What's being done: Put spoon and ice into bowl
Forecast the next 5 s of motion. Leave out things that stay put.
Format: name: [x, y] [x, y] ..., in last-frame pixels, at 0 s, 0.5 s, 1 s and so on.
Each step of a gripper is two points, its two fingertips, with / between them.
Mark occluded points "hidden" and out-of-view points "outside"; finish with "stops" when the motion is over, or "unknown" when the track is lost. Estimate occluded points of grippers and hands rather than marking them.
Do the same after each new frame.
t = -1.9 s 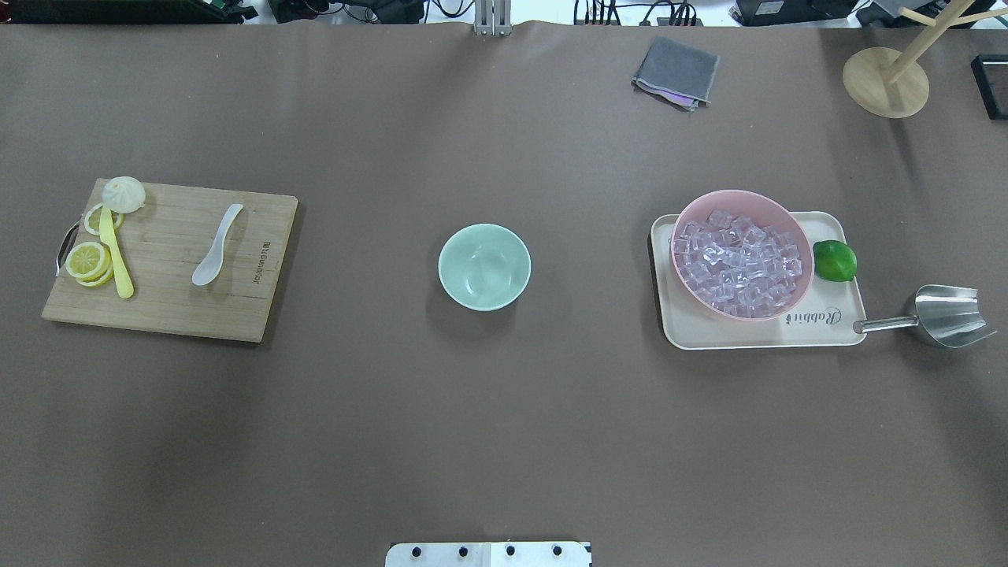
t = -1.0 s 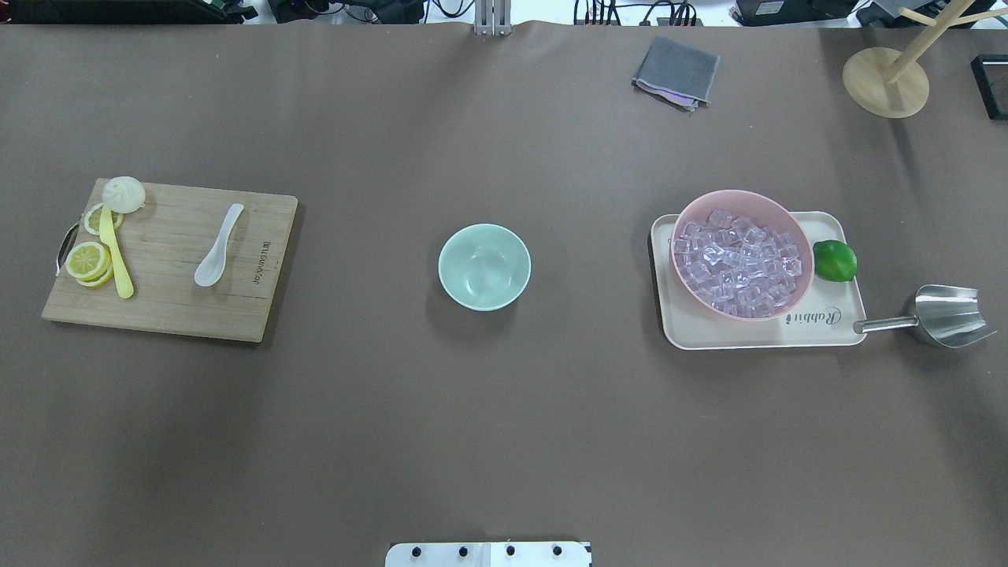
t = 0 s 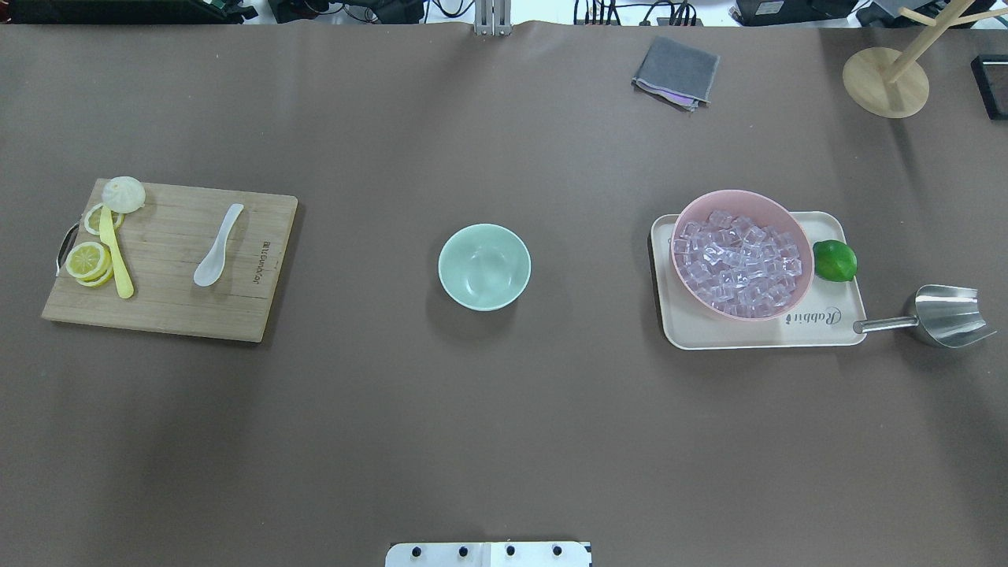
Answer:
clear ice cube: [713, 254] [713, 254] [713, 254] [713, 254] [713, 254] [713, 254] [713, 254] [713, 254] [637, 230] hidden hidden
robot's left gripper: outside outside outside outside/[19, 160] outside/[26, 156] outside/[25, 158] outside/[23, 160] outside/[25, 158] [13, 161]/[72, 163] [127, 193]/[183, 199] [169, 218]/[221, 226]
robot's right gripper: outside outside [835, 226]/[899, 220] [744, 255]/[802, 252] [727, 249]/[774, 247] [720, 255]/[763, 253] [724, 263]/[747, 262] [717, 260]/[734, 259] [632, 228]/[649, 229] [537, 234]/[554, 237] [482, 247]/[499, 250]

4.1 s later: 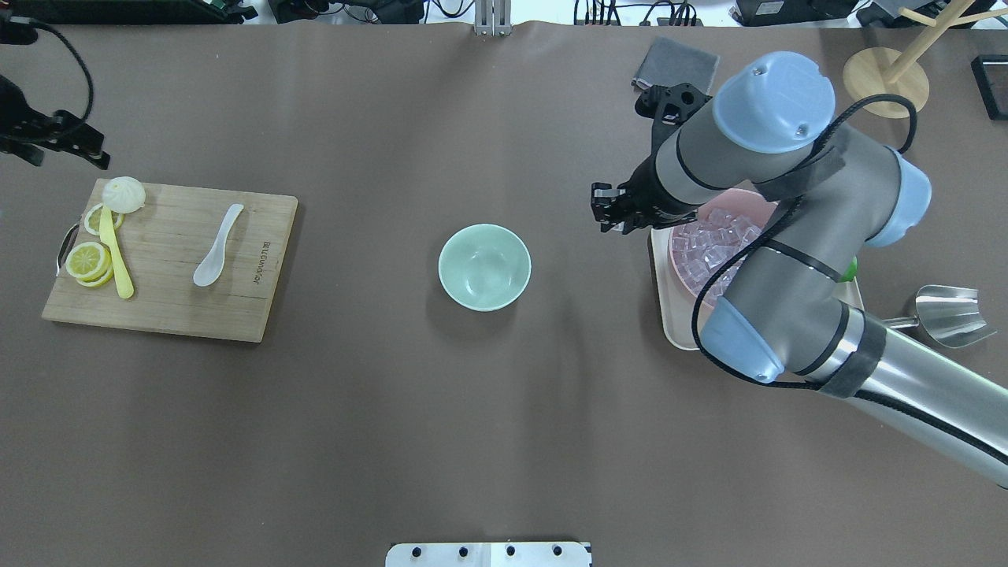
white ceramic spoon: [217, 249] [217, 249] [217, 249] [217, 249] [217, 249] [223, 252] [283, 234] [406, 236] [467, 246] [475, 255] [476, 257]
clear ice cube: [611, 222] hidden hidden hidden [491, 274] [489, 274] [488, 274] [488, 274] [491, 273] stops
robot's left gripper: [49, 166]/[107, 168] [148, 204]/[202, 211] [173, 219]/[224, 227] [187, 227]/[235, 234] [204, 235]/[247, 242] [230, 241]/[240, 242] [275, 215]/[283, 215] [416, 208]/[425, 207] [460, 221]/[486, 217] [337, 197]/[394, 191] [60, 160]/[114, 176]
robot's right gripper: [604, 226]/[621, 228] [511, 238]/[528, 242] [480, 248]/[496, 251] [476, 248]/[492, 251] [460, 238]/[512, 249] [473, 233]/[532, 246] [538, 223]/[596, 233] [646, 196]/[703, 199] [690, 191]/[747, 192] [739, 172]/[796, 171] [908, 154]/[967, 138]

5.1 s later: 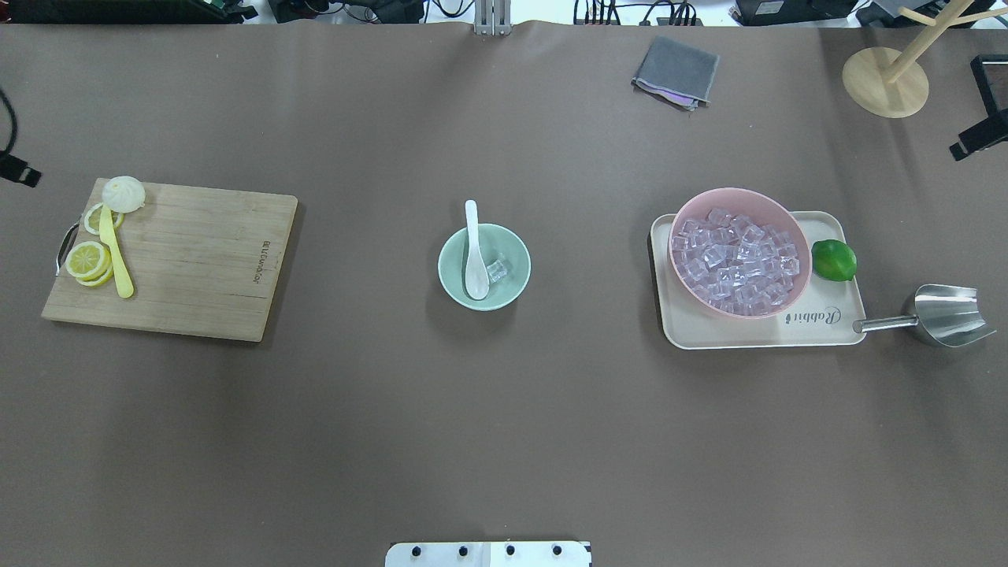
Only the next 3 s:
robot's left gripper: outside/[44, 182] outside outside outside outside outside outside
robot's right gripper: [958, 153]/outside outside outside outside outside outside outside

